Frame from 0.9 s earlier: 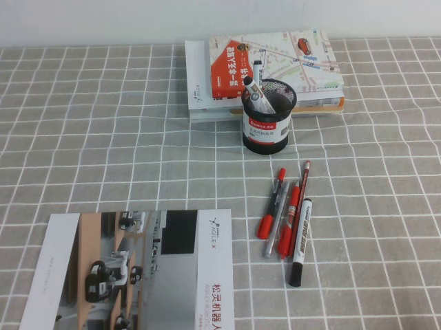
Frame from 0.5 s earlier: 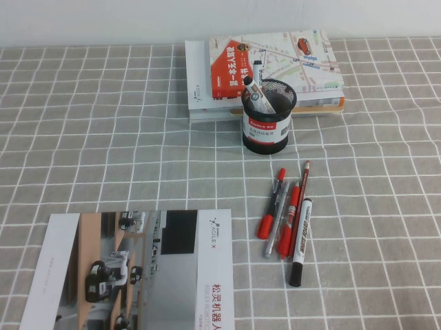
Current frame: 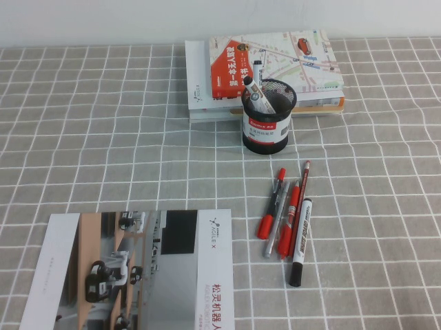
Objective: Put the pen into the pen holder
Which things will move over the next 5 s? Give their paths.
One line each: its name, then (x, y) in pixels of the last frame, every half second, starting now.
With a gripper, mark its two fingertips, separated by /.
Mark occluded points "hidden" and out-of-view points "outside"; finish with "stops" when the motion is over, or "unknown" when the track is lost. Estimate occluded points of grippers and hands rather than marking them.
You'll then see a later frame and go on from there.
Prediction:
white marker with black cap: (301, 243) (301, 243) (301, 243) (301, 243) (301, 243) (301, 243) (301, 243) (301, 243) (308, 246) (296, 180) (304, 76)
robot's right gripper: outside outside outside outside outside (396, 229)/(396, 229) (334, 216)/(339, 215) (302, 229)/(321, 228) (304, 231)/(313, 231) (293, 172)/(301, 170) (311, 52)/(318, 51)

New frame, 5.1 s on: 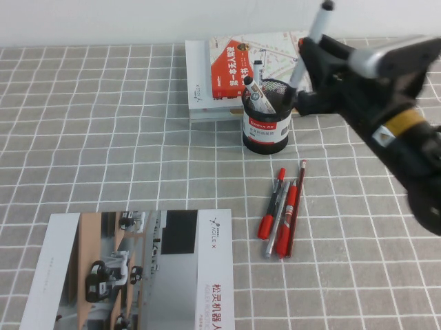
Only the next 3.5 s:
white marker with black cap: (307, 54) (297, 74) (287, 94) (283, 102) stops
robot's right gripper: (304, 47)/(311, 45) (267, 49)/(277, 46) (291, 21)/(296, 20) (396, 57)/(396, 57) outside outside outside outside

